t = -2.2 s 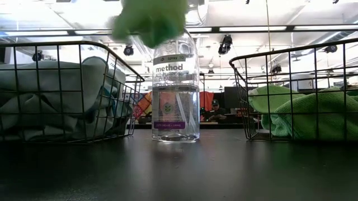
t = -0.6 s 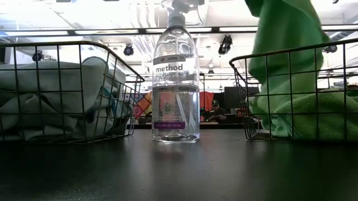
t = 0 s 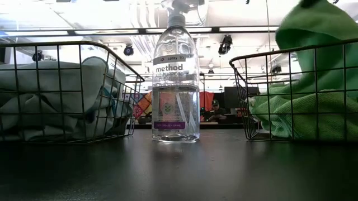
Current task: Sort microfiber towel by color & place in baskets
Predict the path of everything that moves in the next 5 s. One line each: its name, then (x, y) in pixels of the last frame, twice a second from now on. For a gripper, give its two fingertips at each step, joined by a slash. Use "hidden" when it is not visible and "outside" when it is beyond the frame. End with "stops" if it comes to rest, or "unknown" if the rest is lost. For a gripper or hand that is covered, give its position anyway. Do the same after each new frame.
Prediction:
green microfiber towel: (313, 55) (323, 75) (326, 78) (326, 78) (329, 70) (322, 71) (321, 76) stops
robot's right gripper: (301, 10)/(301, 10) (324, 47)/(324, 47) (331, 63)/(331, 63) (327, 61)/(331, 63) (335, 37)/(342, 46) outside outside/(344, 9) outside outside outside outside

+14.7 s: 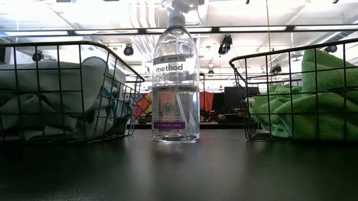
green microfiber towel with tag: hidden hidden hidden (63, 40) (82, 28) (103, 16) (124, 3) (127, 3) (91, 14) (88, 38) (124, 45)

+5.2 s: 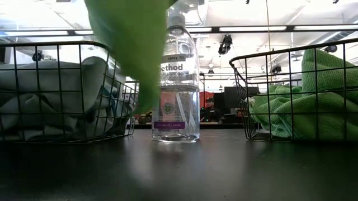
green microfiber towel with tag: (133, 38) (190, 36) (248, 35) (268, 32) (264, 34) (251, 40) (263, 44) (285, 45) (302, 47) (310, 54) (312, 56)

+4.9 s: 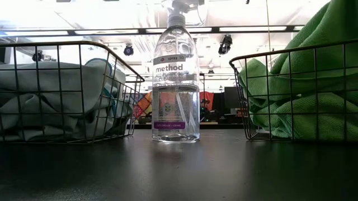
green microfiber towel with tag: (312, 56) (312, 55) (313, 55) (308, 54) (303, 54) (302, 62) (303, 67) stops

